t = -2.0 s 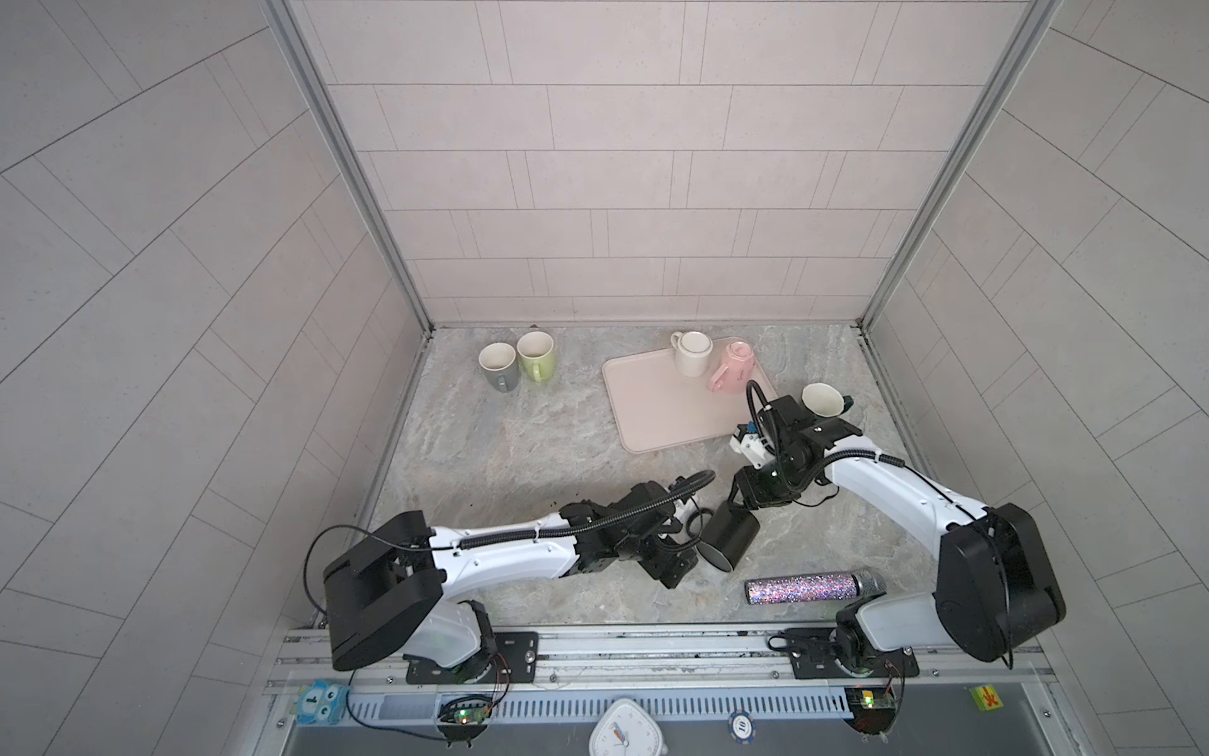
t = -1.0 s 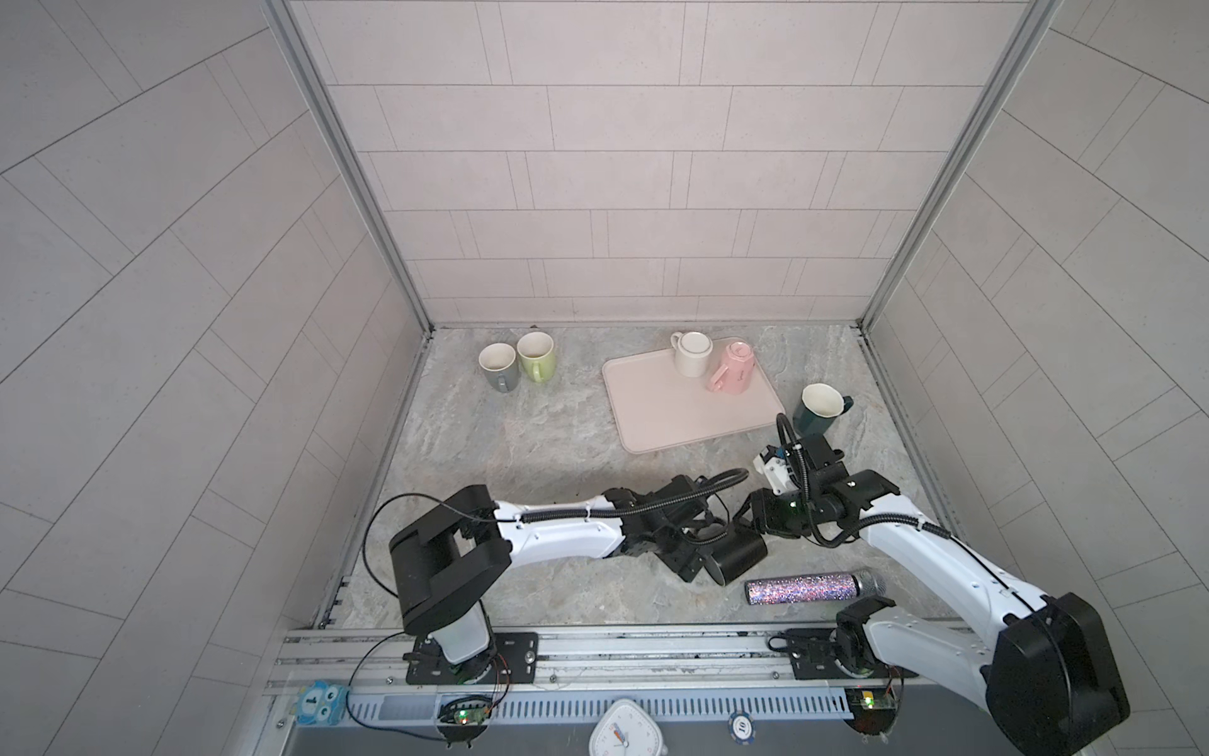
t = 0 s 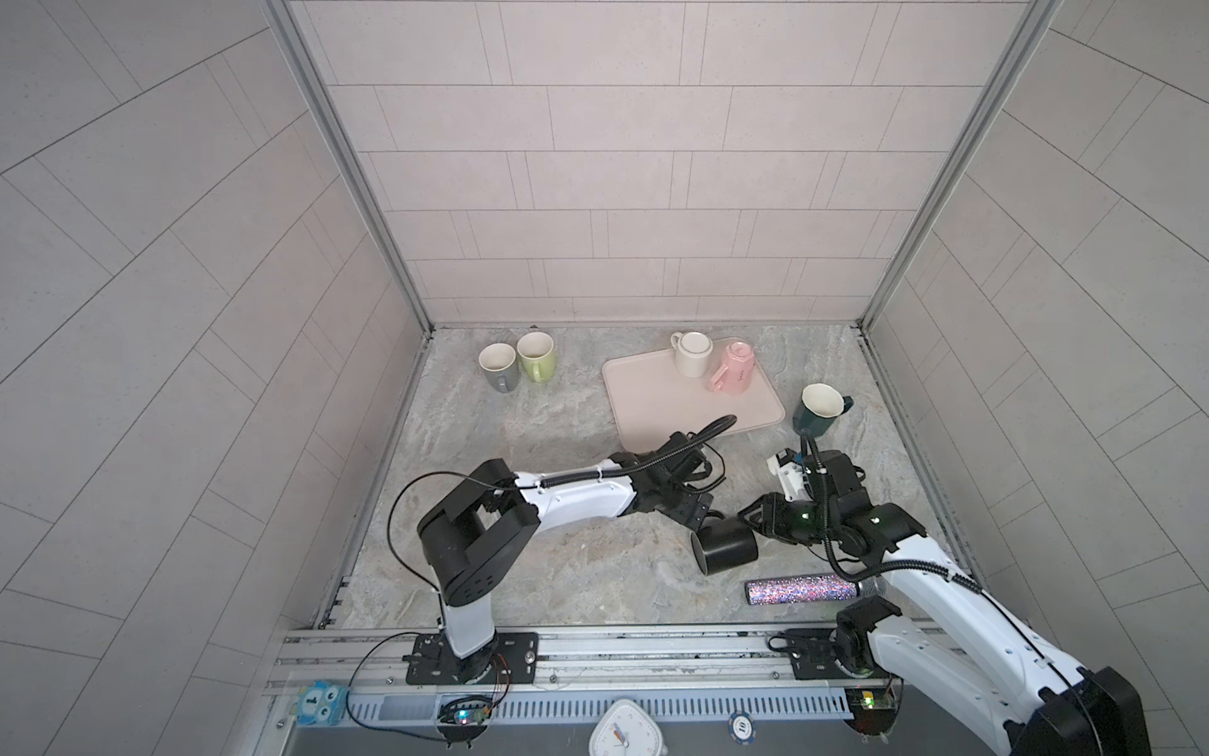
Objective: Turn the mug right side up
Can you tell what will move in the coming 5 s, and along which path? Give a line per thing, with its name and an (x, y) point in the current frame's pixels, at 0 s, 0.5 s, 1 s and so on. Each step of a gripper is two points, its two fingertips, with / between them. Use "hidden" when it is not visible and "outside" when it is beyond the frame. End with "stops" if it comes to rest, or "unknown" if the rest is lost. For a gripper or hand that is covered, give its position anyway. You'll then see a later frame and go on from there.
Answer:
black mug: (723, 542) (723, 542) (722, 542) (725, 541) (731, 537) (742, 530) (766, 513) (793, 475) stops
left gripper: (695, 531)/(712, 510) (668, 527)/(681, 500) (667, 561)/(678, 542) (685, 547)/(695, 526) (692, 541)/(701, 520) (694, 532)/(702, 513) (677, 523)/(685, 503) (666, 518)/(674, 495) (665, 503)/(677, 480) (686, 465)/(699, 444) (707, 427)/(721, 407)
right gripper: (737, 512)/(750, 529) (744, 522)/(752, 539) (741, 535)/(746, 552) (740, 539)/(743, 551) (742, 536)/(746, 548) (741, 524)/(749, 537) (756, 505)/(766, 518) (779, 460)/(790, 475) (767, 435)/(783, 457) (775, 454)/(789, 474) (783, 474)/(794, 491)

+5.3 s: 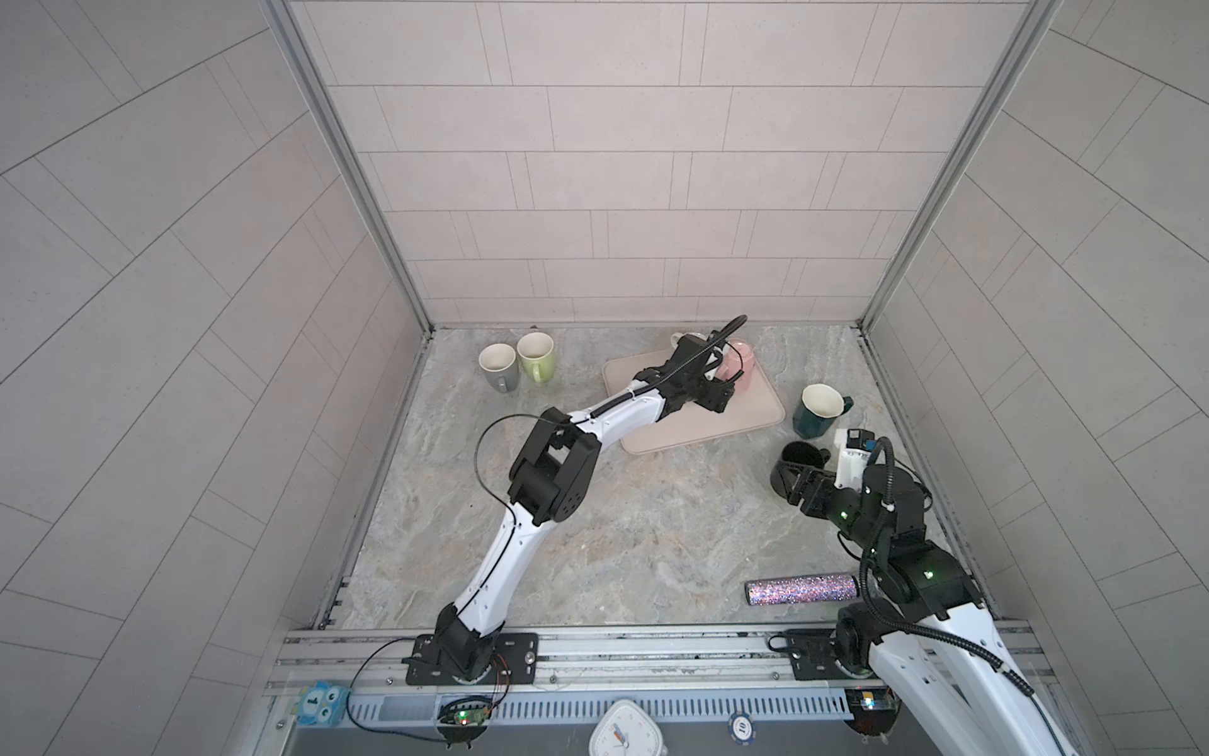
pink mug: (733, 367) (733, 367) (733, 367) (733, 365) (731, 365) (725, 365) (702, 374) (658, 387) (645, 391) stops
left gripper: (720, 404)/(735, 386) (716, 393)/(729, 376) (714, 390)/(724, 378) (716, 386)/(723, 378) (716, 386)/(722, 378) (710, 388)/(715, 381) (688, 402)/(694, 394) (649, 417)/(655, 409) stops
right gripper: (788, 486)/(797, 501) (790, 486)/(797, 503) (790, 486)/(797, 504) (790, 488)/(797, 505) (791, 489)/(799, 508) (791, 490)/(799, 511) (782, 485)/(791, 514) (779, 484)/(790, 516) (775, 485)/(788, 517) (770, 489)/(788, 522) (761, 486)/(781, 520)

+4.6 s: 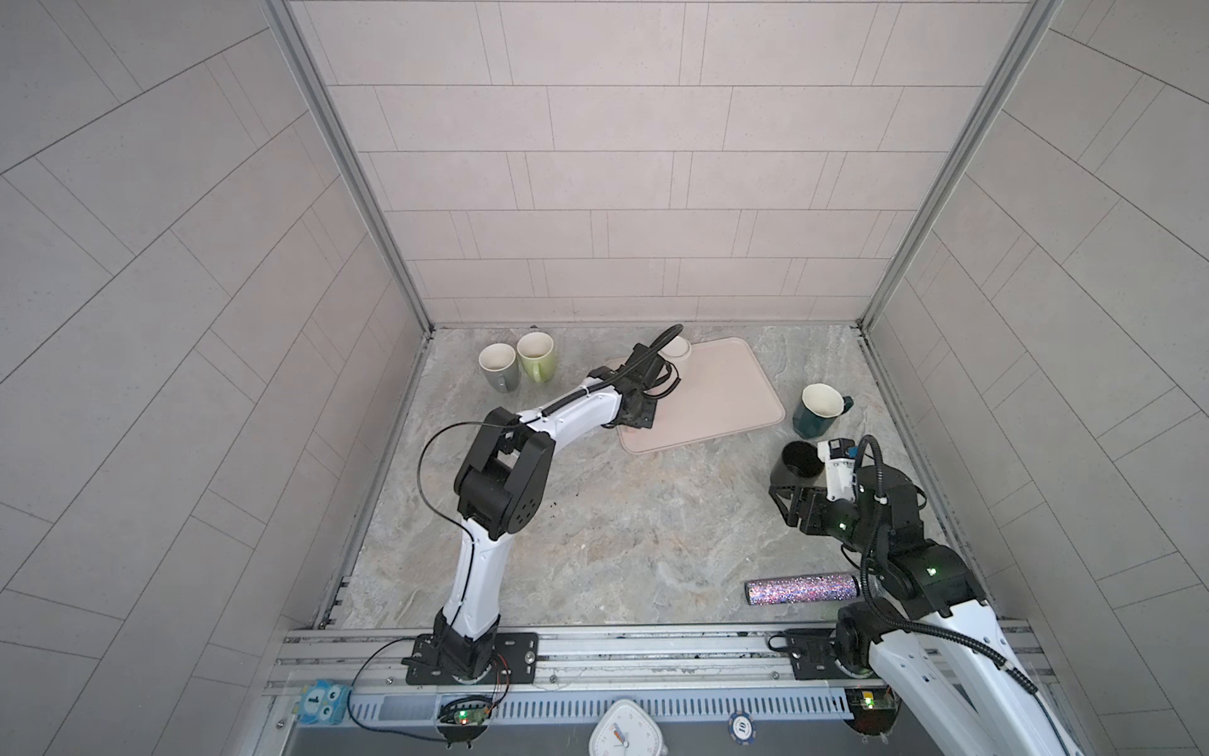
pink mug: (648, 391) (646, 391) (654, 401) (668, 396) (683, 378) (686, 358) (690, 353) stops
left gripper: (644, 418)/(650, 410) (643, 419)/(648, 412) (649, 420)/(654, 412) (661, 410)/(665, 403) (674, 394)/(675, 388) (680, 378)/(679, 373) (684, 375)/(682, 370) stops
right gripper: (769, 490)/(788, 524) (759, 485)/(780, 519) (735, 475)/(761, 508) (718, 460)/(746, 492) (709, 442)/(737, 474) (705, 421)/(730, 455) (703, 403)/(725, 436) (702, 392)/(718, 415) (700, 387)/(708, 400) (698, 382)/(701, 390) (697, 382)/(699, 389)

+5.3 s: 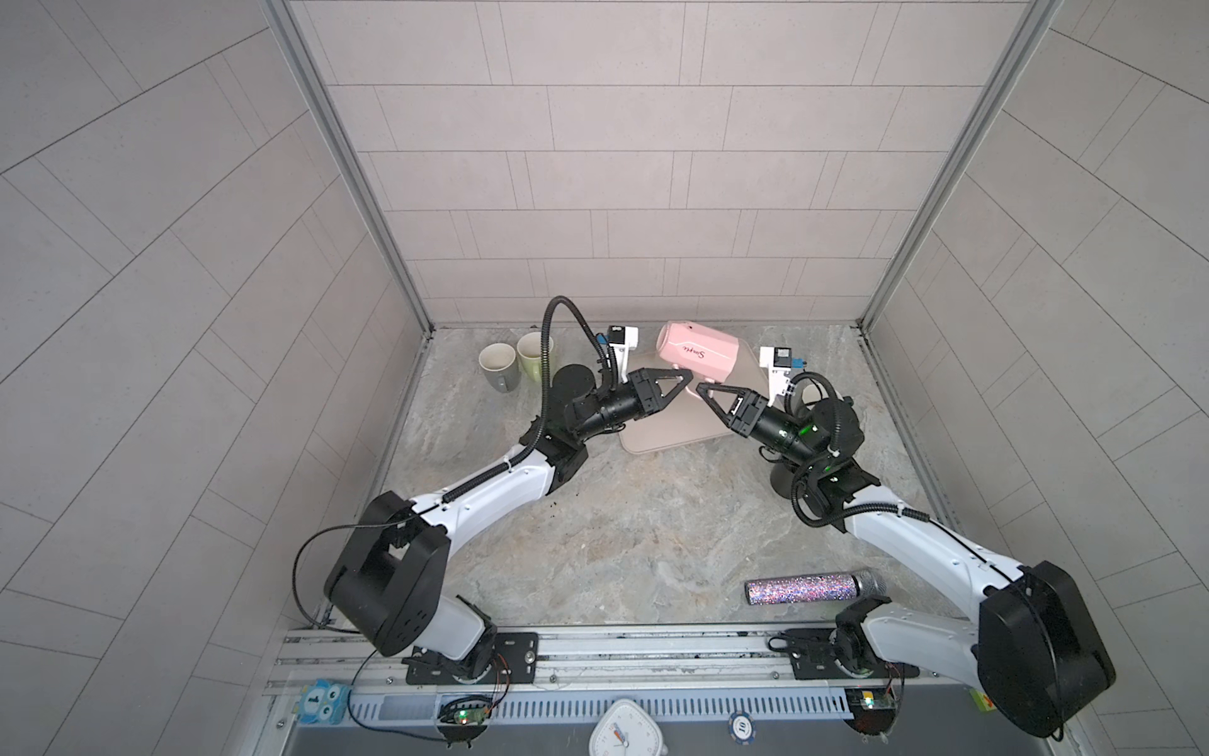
pink mug: (697, 352) (695, 353) (693, 354) (691, 356) (687, 361) (685, 366) (693, 372) (695, 379) (685, 463) (673, 519) (671, 527)

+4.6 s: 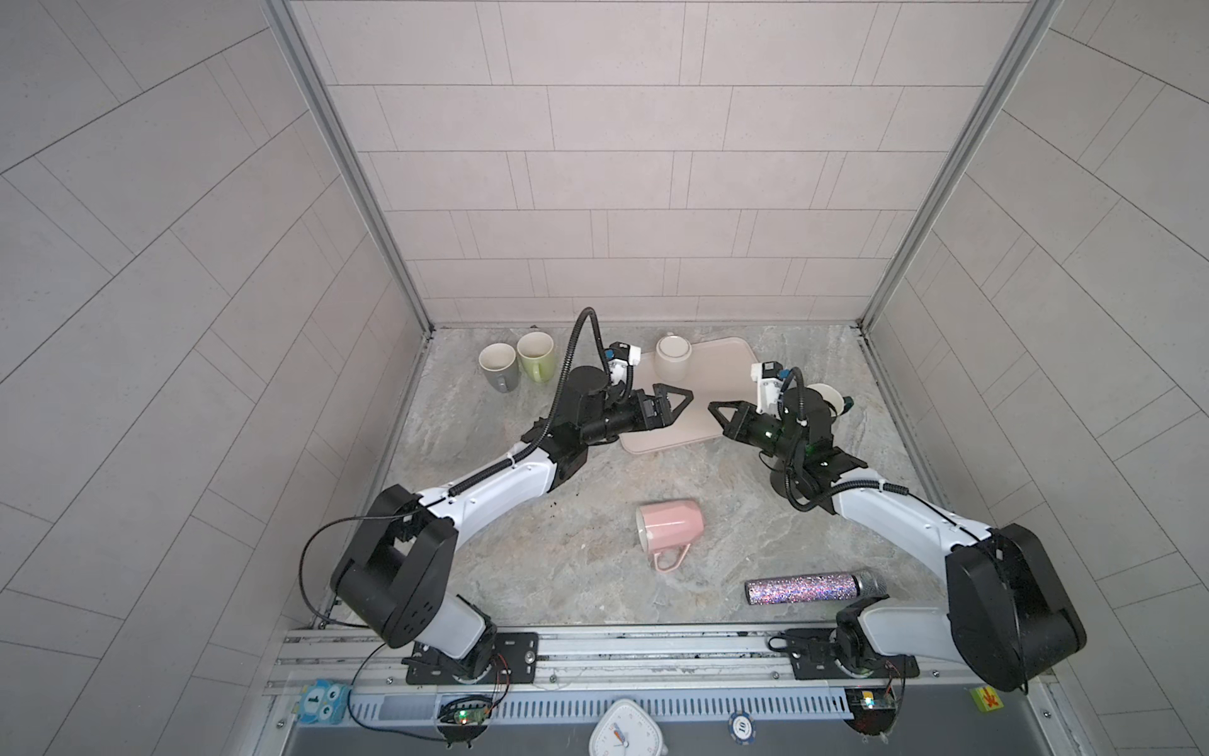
left gripper: (693, 397)/(689, 389) (691, 395)/(688, 387) (681, 404)/(678, 396) (671, 414)/(669, 405) (643, 519)/(652, 497) (628, 578)/(645, 553) (639, 587)/(658, 565) (651, 576)/(668, 551) (657, 550)/(672, 520) (654, 526)/(670, 492) (640, 546)/(656, 518)
right gripper: (708, 401)/(710, 408) (705, 397)/(707, 404) (722, 388)/(722, 396) (739, 380)/(737, 387) (741, 413)/(760, 442) (741, 453)/(770, 489) (744, 470)/(776, 508) stops

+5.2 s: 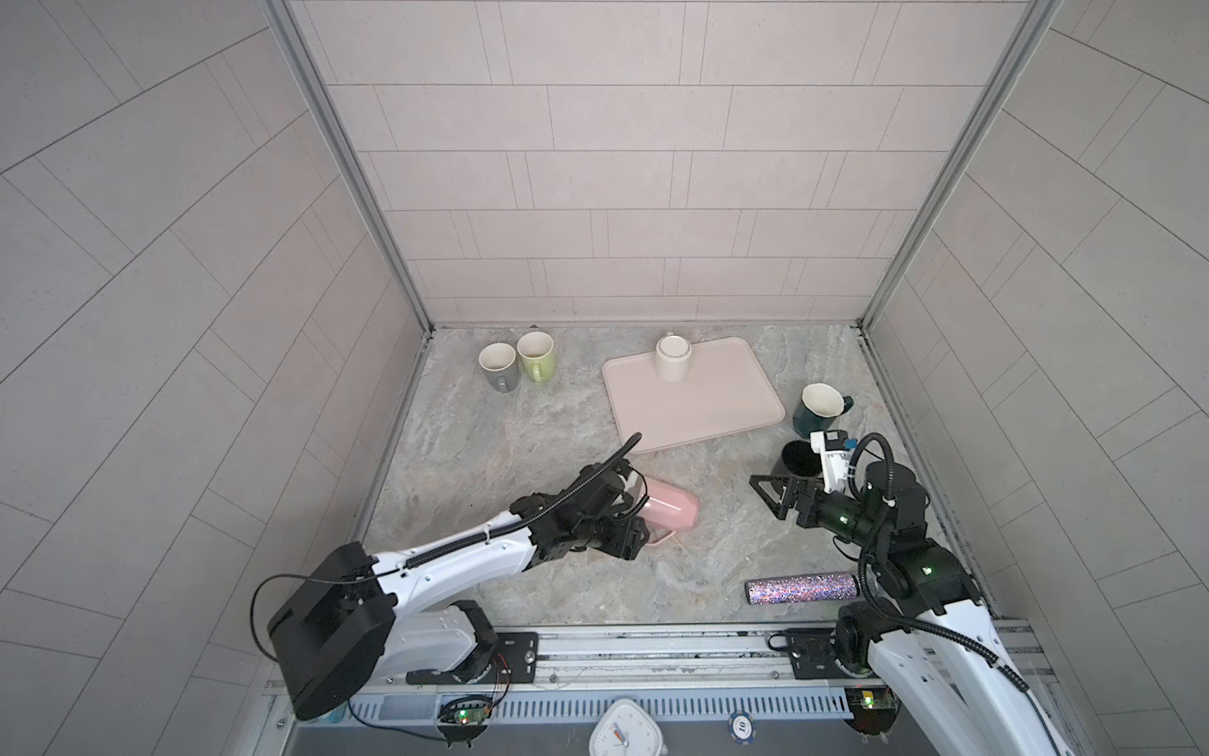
pink mug: (667, 505) (667, 505) (670, 501) (682, 487) (691, 474) stops
left gripper: (633, 556)/(650, 531) (638, 548)/(654, 531) (644, 537)/(655, 524) (655, 516)/(664, 506) (662, 498)/(670, 489) (662, 488)/(670, 478) (660, 474)/(667, 461) (650, 473)/(660, 457) stops
right gripper: (750, 478)/(780, 518) (751, 479)/(782, 521) (750, 479)/(782, 521) (750, 479)/(781, 520) (744, 483)/(774, 521) (726, 487)/(754, 522) (702, 491)/(725, 522) (683, 469)/(701, 497) (671, 463)/(685, 490) stops

